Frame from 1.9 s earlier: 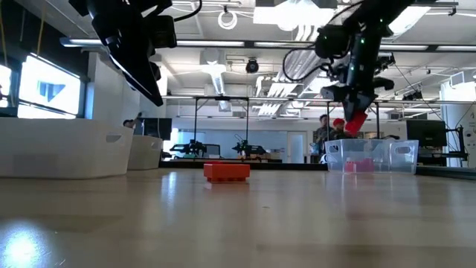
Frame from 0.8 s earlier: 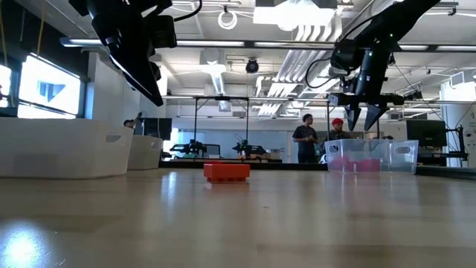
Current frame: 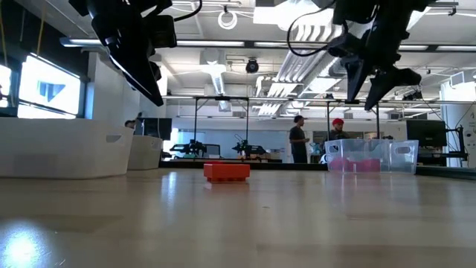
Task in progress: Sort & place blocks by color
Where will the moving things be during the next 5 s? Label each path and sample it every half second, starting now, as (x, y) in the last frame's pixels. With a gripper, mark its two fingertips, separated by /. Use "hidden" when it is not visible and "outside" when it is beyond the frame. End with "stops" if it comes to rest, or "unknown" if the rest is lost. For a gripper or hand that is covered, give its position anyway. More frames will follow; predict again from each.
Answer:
blue block: hidden hidden hidden hidden hidden hidden hidden hidden (379, 139) (275, 103) (232, 71)
robot's left gripper: (161, 104)/(156, 95) (161, 104)/(157, 95) (165, 102)/(161, 92) (165, 102)/(161, 92) (170, 100)/(167, 92) (174, 98)/(172, 90) (174, 98)/(173, 89) (176, 97)/(174, 88) (177, 97)/(174, 88) (169, 102)/(166, 93) (185, 93)/(182, 83)
robot's right gripper: (351, 104)/(365, 111) (387, 81)/(408, 92) (439, 69)/(471, 86) outside outside outside outside outside (365, 139)/(378, 149) (252, 94)/(259, 105) (222, 68)/(225, 77)

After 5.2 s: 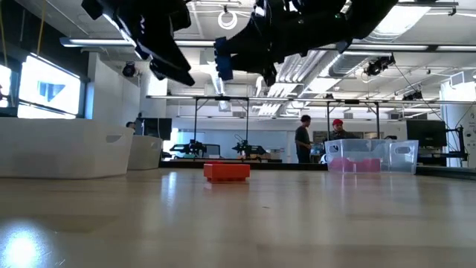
blue block: (223, 59) (220, 47) (218, 36) (215, 25) (196, 64) (167, 89) (150, 106) (143, 124) hidden hidden hidden
robot's left gripper: (192, 84)/(188, 72) (213, 58)/(212, 39) (221, 45)/(220, 27) (220, 41)/(219, 33) (196, 80)/(197, 76) (162, 100)/(166, 99) (144, 114)/(149, 113) (134, 132)/(140, 132) (129, 131)/(141, 132) (153, 116)/(164, 111) (164, 112)/(173, 105)
robot's right gripper: (217, 54)/(219, 63) (212, 27)/(213, 36) (211, 8)/(211, 18) (211, 10)/(211, 23) (210, 18)/(213, 35) (209, 23)/(211, 38) (215, 47)/(214, 56) (215, 99)/(211, 104) (221, 143)/(214, 144) (230, 164)/(223, 162) (233, 180)/(229, 179)

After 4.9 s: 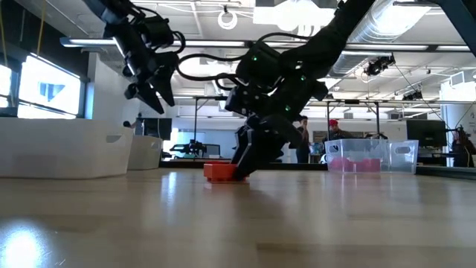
orange block: (227, 172) (222, 171) (212, 138) (201, 105) (194, 78) (195, 72) (196, 71) (163, 77) (131, 82) (104, 91) (97, 113)
robot's left gripper: (163, 112)/(172, 106) (169, 110)/(177, 102) (175, 104)/(181, 92) (183, 95)/(189, 80) (190, 89)/(196, 70) (192, 82)/(194, 70) (195, 79)/(196, 72) (169, 93)/(170, 88) (126, 99)/(125, 96) (97, 92)/(97, 91) (86, 107)/(86, 106)
robot's right gripper: (235, 181)/(228, 178) (229, 178)/(228, 177) (216, 144)/(218, 142) (208, 112)/(212, 109) (198, 89)/(202, 85) (199, 82)/(203, 78) (198, 82)/(206, 75) (209, 99)/(221, 92) (239, 98)/(253, 98) (293, 101)/(306, 114) (381, 100)/(400, 115)

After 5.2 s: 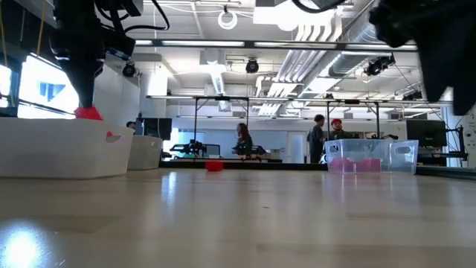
red block: hidden hidden hidden hidden hidden hidden (395, 118) (381, 115) (357, 108) (353, 121) (354, 138)
robot's left gripper: (89, 107)/(89, 107) (89, 107)/(87, 107) (91, 107)/(89, 104) (91, 107)/(89, 103) (96, 107)/(95, 103) (96, 107)/(95, 103) (108, 105)/(107, 100) (144, 93)/(144, 86) (176, 76)/(179, 68) (191, 80)/(197, 74) (201, 100)/(209, 95)
robot's right gripper: (427, 102)/(451, 114) outside outside outside outside outside (454, 145)/(463, 143) (368, 116)/(373, 114) (357, 111)/(361, 109) (352, 122)/(355, 119) (359, 142)/(363, 140)

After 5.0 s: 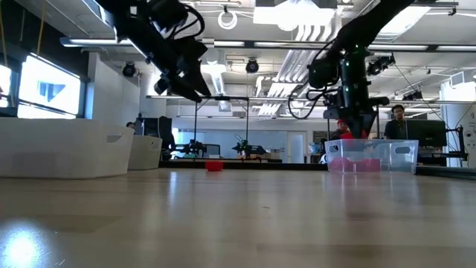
red block: (354, 138) (363, 152) (373, 165) stops
red block: (214, 166) (214, 166) (214, 166) (214, 166) (214, 166) (214, 166) (216, 166) (216, 165) (222, 153) (233, 134) (244, 114)
robot's left gripper: (201, 100)/(209, 95) (198, 106)/(206, 102) (199, 96)/(208, 91) (202, 81)/(212, 75) (206, 110)/(217, 106) (208, 141)/(220, 139) (210, 156)/(222, 154) (209, 166)/(221, 165) (214, 166)/(217, 166) (228, 148)/(231, 147) (244, 115)/(246, 113)
robot's right gripper: (359, 142)/(363, 140) (361, 149)/(367, 145) (343, 135)/(353, 131) (309, 106)/(319, 104) (306, 102)/(317, 100) (307, 102)/(317, 100) (307, 102)/(317, 100) (306, 102)/(317, 100) (304, 101)/(315, 100) (295, 96)/(302, 98) (282, 83)/(283, 89)

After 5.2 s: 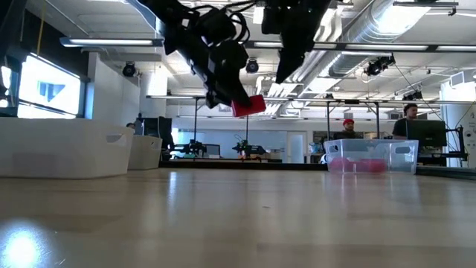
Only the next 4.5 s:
red block: (248, 106) (261, 92) (273, 83) (283, 88) (293, 92) (309, 98) (337, 98) (347, 98) (361, 109) (357, 141)
robot's left gripper: (247, 110)/(249, 107) (265, 92)/(266, 89) (271, 87)/(272, 84) (273, 85)/(275, 82) (274, 84)/(277, 79) (266, 93)/(270, 86) (251, 107)/(254, 101) (223, 122)/(230, 121) (218, 126)/(223, 125) (224, 125)/(226, 120)
robot's right gripper: (279, 78)/(278, 85) (274, 71)/(271, 78) (279, 73)/(277, 78) (281, 75)/(279, 78) (284, 78)/(283, 80) (314, 90)/(314, 91) (342, 91)/(343, 90) (349, 93)/(351, 91) (360, 103)/(363, 101) (356, 137)/(361, 134)

